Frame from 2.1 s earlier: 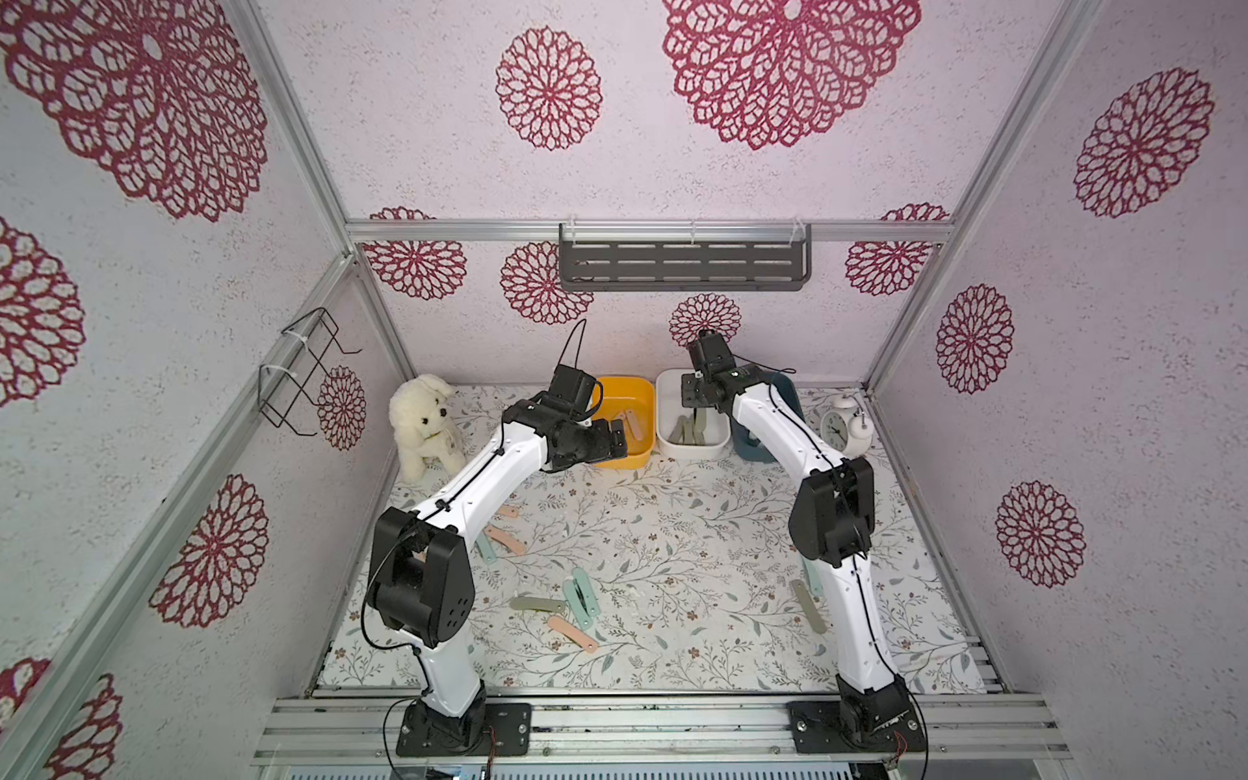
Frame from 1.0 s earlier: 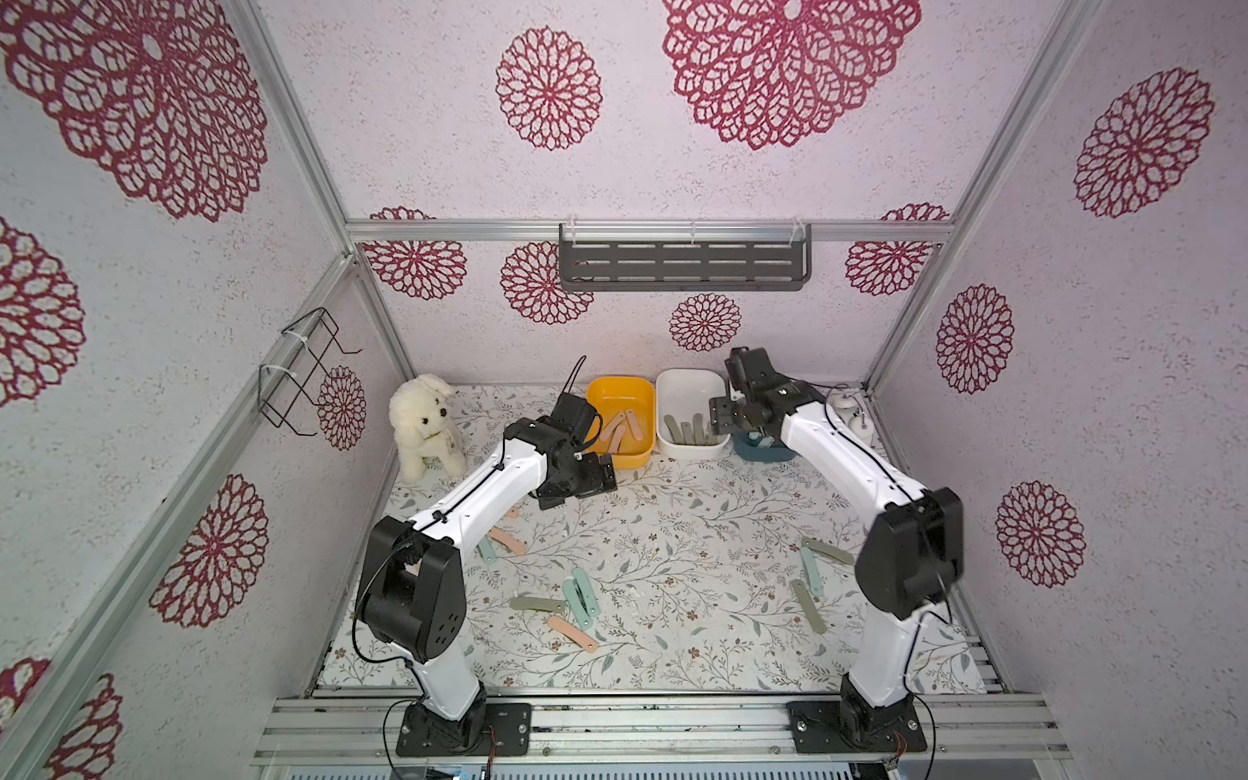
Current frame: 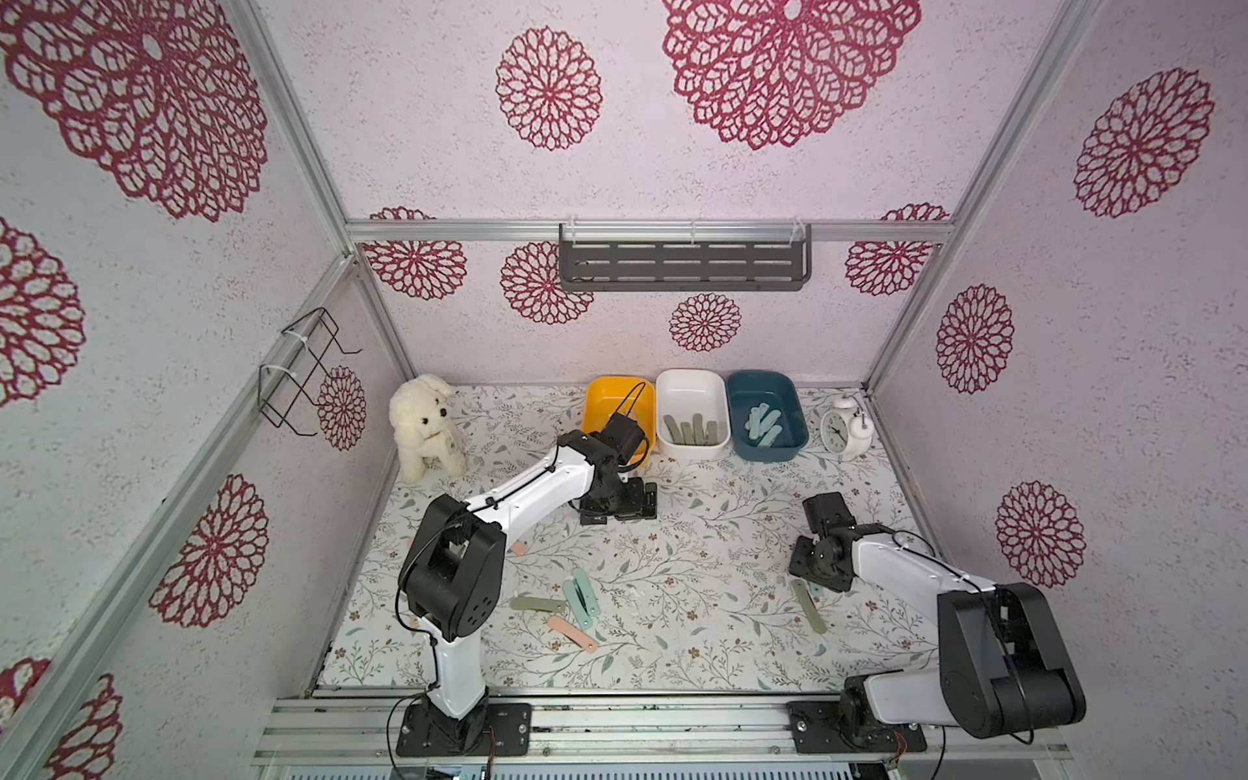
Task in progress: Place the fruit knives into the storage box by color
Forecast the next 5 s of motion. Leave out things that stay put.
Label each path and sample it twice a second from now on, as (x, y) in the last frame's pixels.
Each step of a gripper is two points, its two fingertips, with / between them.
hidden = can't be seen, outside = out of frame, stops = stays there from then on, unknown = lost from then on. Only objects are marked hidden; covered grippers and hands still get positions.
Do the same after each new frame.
mint fruit knife: hidden hidden hidden (762, 445) (753, 437) (743, 428) stops
olive green fruit knife: hidden hidden hidden (829, 548) (829, 548) (829, 548) (830, 549) (831, 551) (822, 555) (801, 560) (797, 555)
robot's left gripper: (607, 520)/(653, 516) (605, 522)/(651, 517) (609, 502)/(655, 495) (623, 470)/(666, 462) (618, 473)/(660, 463) (616, 484)/(659, 474) (630, 535)/(675, 532) (627, 512)/(673, 511) (624, 486)/(667, 480) stops
robot's right gripper: (797, 567)/(822, 577) (799, 553)/(811, 558) (783, 504)/(795, 507) (761, 420)/(772, 423) (747, 398)/(763, 401) (765, 440)/(790, 444) (804, 518)/(843, 534) (805, 529)/(845, 549) (798, 538)/(828, 554) (792, 547)/(810, 557) (797, 533)/(809, 538)

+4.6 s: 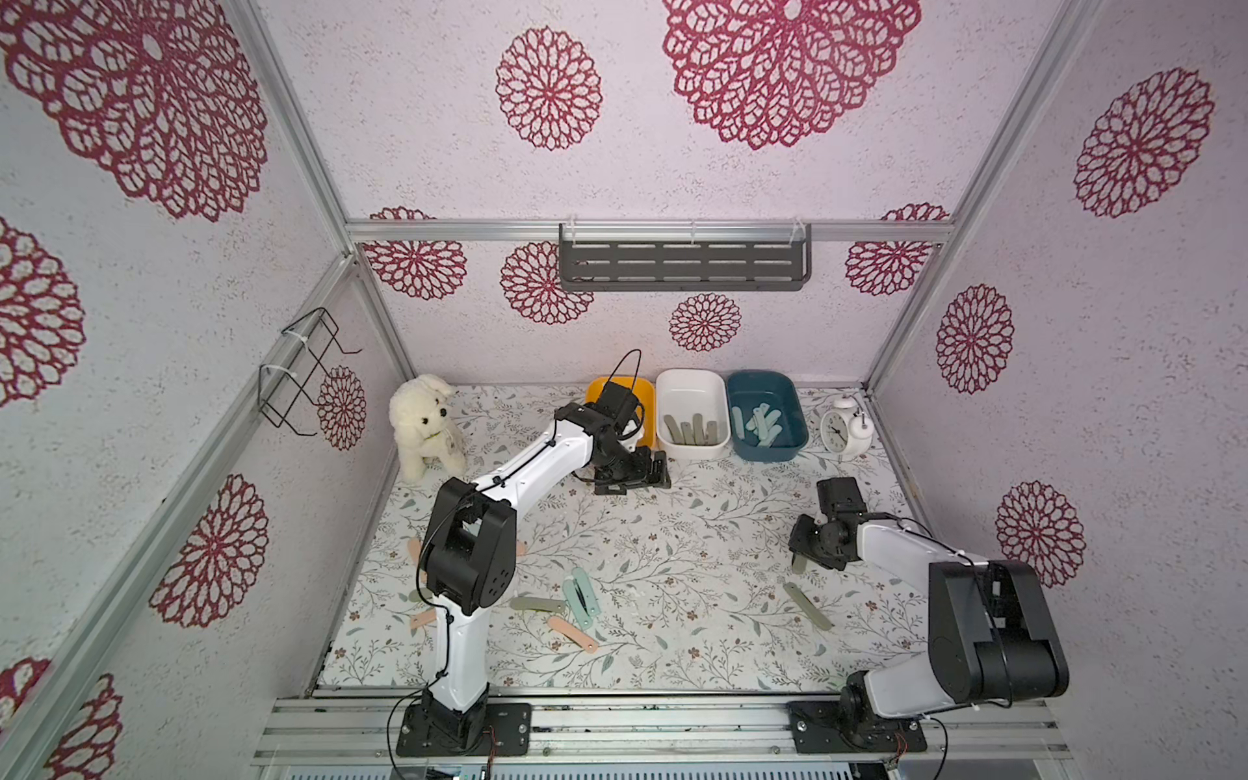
olive green fruit knife: (799, 558) (796, 554) (774, 548) (764, 541) (762, 540) (761, 540) (746, 506) (726, 457) (719, 443) (712, 429) (708, 426)
robot's right gripper: (792, 544)/(810, 553) (798, 533)/(809, 538) (784, 533)/(794, 537) (737, 499)/(748, 502) (748, 512)/(775, 516) (756, 524)/(770, 527) (755, 518)/(766, 520) (720, 427)/(730, 429) (703, 387)/(715, 389) (703, 400)/(729, 402) (740, 425)/(773, 424)

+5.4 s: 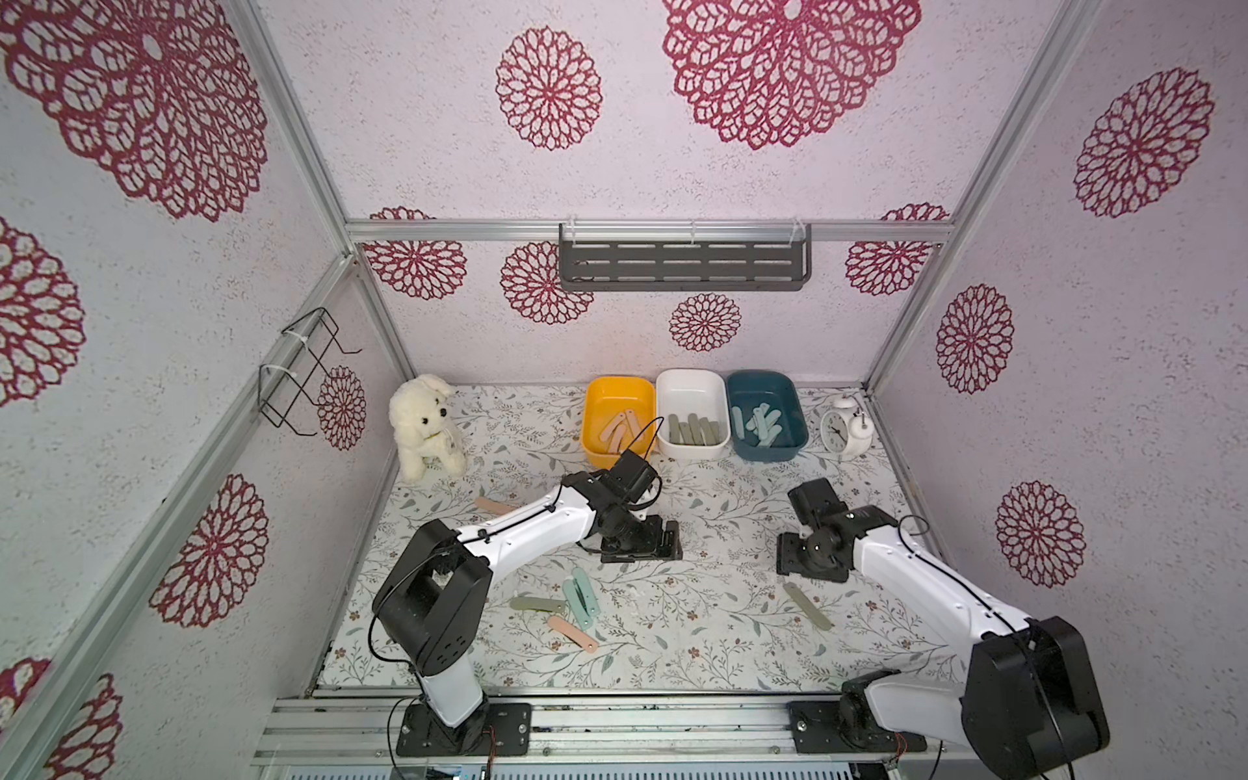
olive green fruit knife: (807, 604) (804, 607) (800, 610) (790, 603) (751, 556) (712, 509) (704, 437) (693, 425) (682, 428) stops
robot's left gripper: (635, 558)/(681, 556) (631, 563)/(677, 563) (624, 561)/(668, 560) (624, 555)/(666, 553) (615, 554)/(657, 550) (605, 531)/(648, 523) (565, 538)/(610, 522) (555, 547)/(600, 529) (556, 563)/(596, 549) (559, 593)/(578, 587) (567, 601)/(579, 597)
robot's right gripper: (780, 563)/(817, 568) (780, 579)/(817, 592) (778, 591)/(813, 601) (783, 591)/(797, 595) (761, 566)/(767, 568) (708, 489)/(713, 490) (702, 409)/(707, 409) (689, 411)/(699, 411) (677, 420)/(718, 418) (682, 507)/(724, 501) (678, 500)/(719, 494)

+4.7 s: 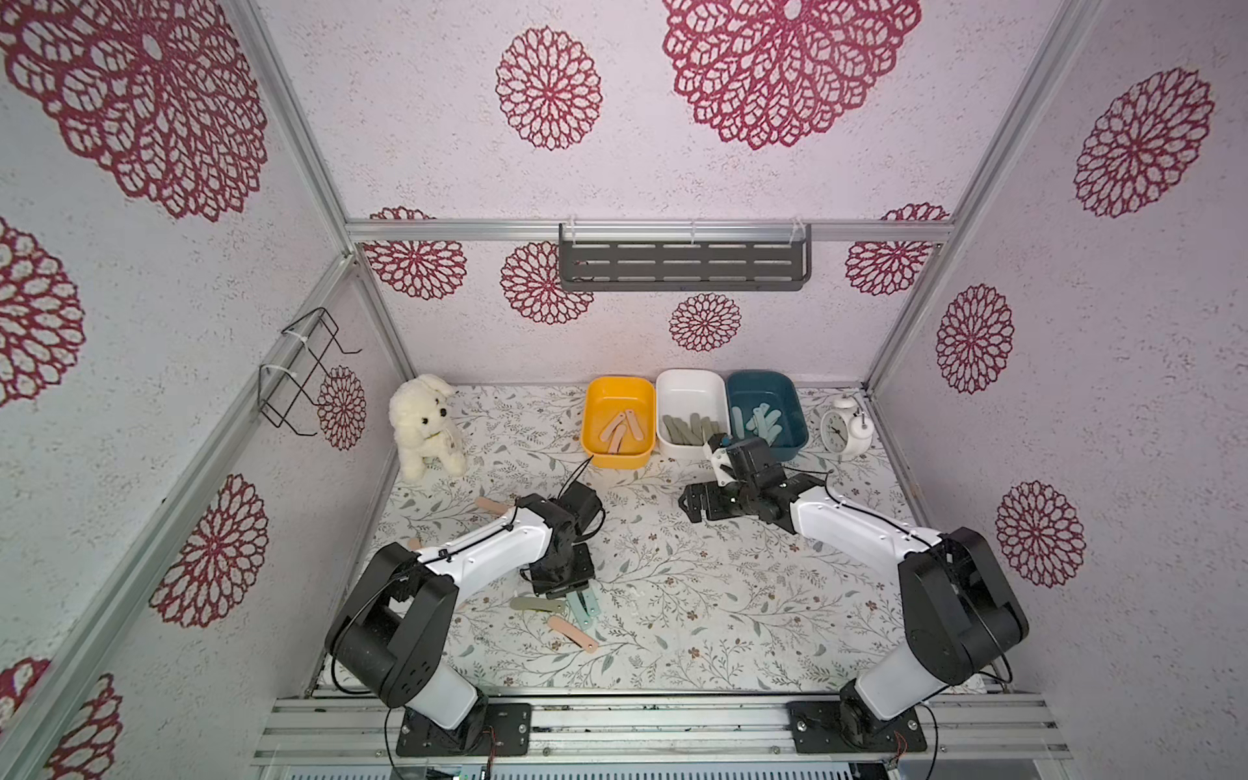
mint fruit knife: (575, 604) (577, 606) (577, 608) (583, 593) (594, 572) (613, 545) (625, 528) (628, 523) (635, 518) (712, 449) (741, 425)
robot's left gripper: (564, 594)/(579, 590) (568, 601)/(579, 598) (565, 603)/(584, 598) (568, 600)/(580, 598) (588, 553)/(599, 550) (607, 527)/(617, 521) (614, 516)/(624, 509) (616, 515)/(626, 508) (610, 517)/(632, 502) (581, 472)/(623, 451) (578, 482)/(621, 465)
robot's right gripper: (681, 503)/(722, 497) (678, 500)/(718, 494) (676, 499)/(716, 493) (675, 498)/(715, 492) (676, 514)/(715, 512) (647, 531)/(669, 529) (630, 530)/(642, 530) (623, 529)/(628, 530) (626, 529)/(628, 529) (715, 456)/(718, 458) (758, 420)/(762, 422)

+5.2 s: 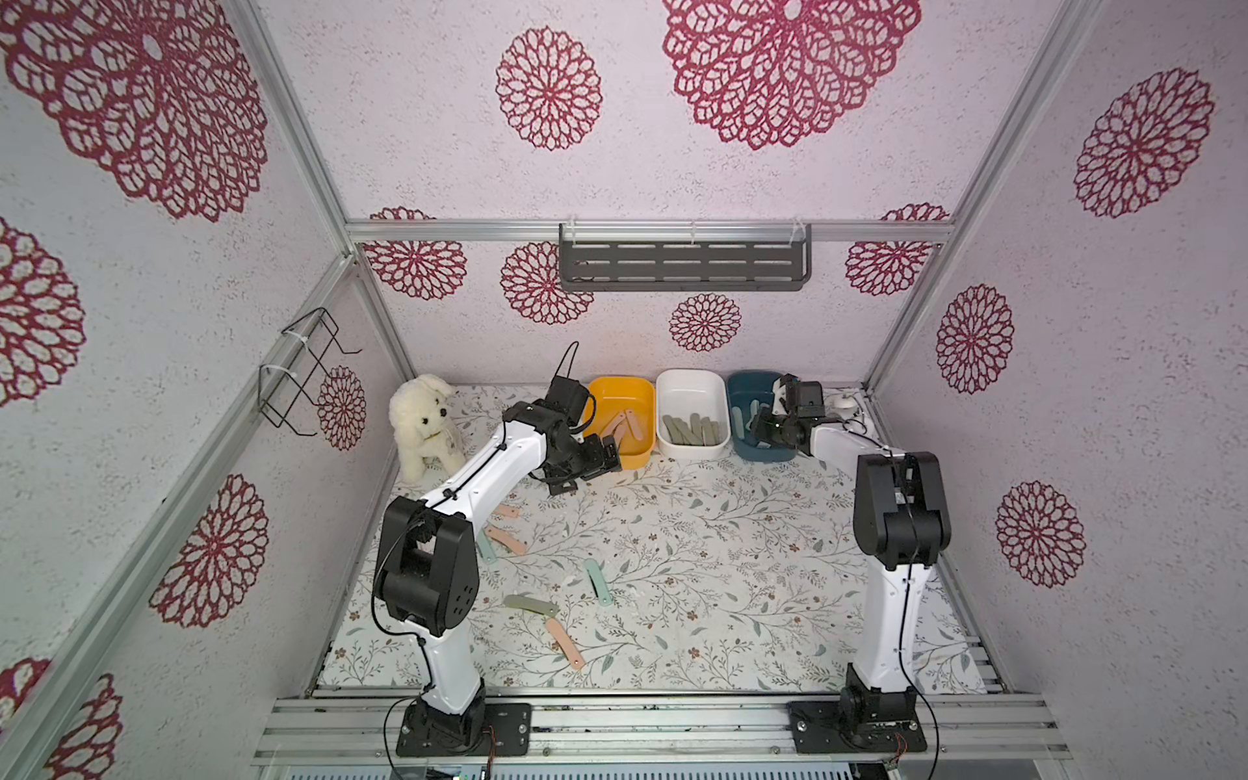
mint fruit knife: (599, 581) (599, 581) (599, 581) (599, 581) (599, 581) (599, 581) (606, 576) (654, 530) (711, 466) (757, 415) hidden
robot's left gripper: (577, 486)/(620, 468) (570, 504)/(613, 486) (559, 547)/(604, 526) (518, 593)/(564, 566) (499, 601)/(541, 568) (502, 595)/(543, 562) (503, 592)/(545, 559) (534, 540)/(574, 514) (553, 516)/(591, 492) stops
robot's right gripper: (753, 424)/(758, 426) (746, 411)/(764, 416) (714, 449)/(737, 448) (619, 555)/(641, 546) (576, 573)/(598, 560) (586, 577)/(603, 567) (588, 568)/(597, 562) (649, 529)/(659, 526) (724, 424)/(735, 424) (752, 392)/(762, 393) (750, 412)/(765, 412)

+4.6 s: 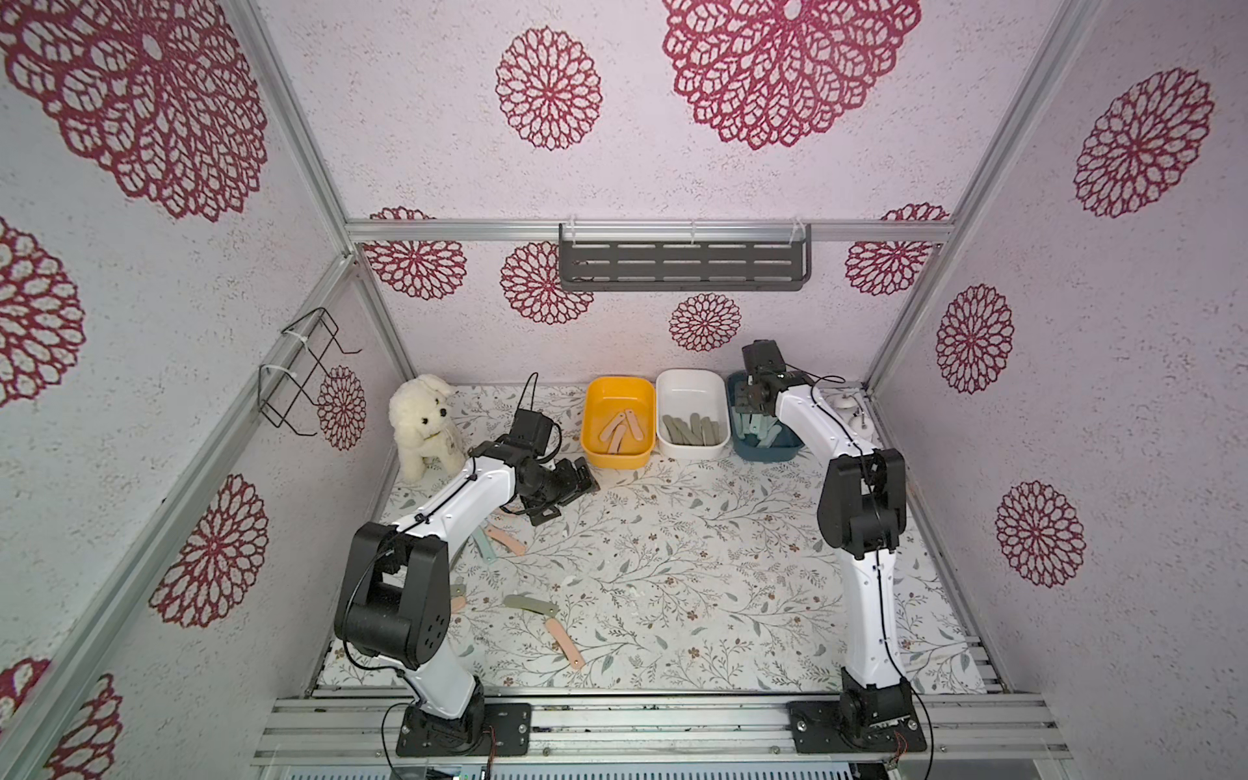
olive green fruit knife: (530, 604) (530, 604) (530, 604) (530, 604) (533, 604) (539, 599) (546, 589) (553, 580) (572, 543) (610, 484) (655, 448)
robot's left gripper: (561, 512)/(599, 488) (556, 514)/(595, 490) (537, 554)/(579, 528) (518, 606)/(563, 576) (519, 627)/(563, 597) (530, 605)/(554, 592) (543, 588)/(555, 583) (544, 578)/(561, 570) (547, 564)/(558, 560) (604, 472)/(614, 469) (661, 420)/(671, 418)
robot's right gripper: (753, 398)/(763, 398) (748, 409)/(766, 408) (705, 417)/(750, 410) (659, 498)/(701, 480) (658, 489)/(700, 472) (657, 490)/(700, 472) (666, 484)/(710, 469) (681, 472)/(726, 460) (684, 470)/(729, 459) (723, 463)/(772, 458) (751, 484)/(801, 486)

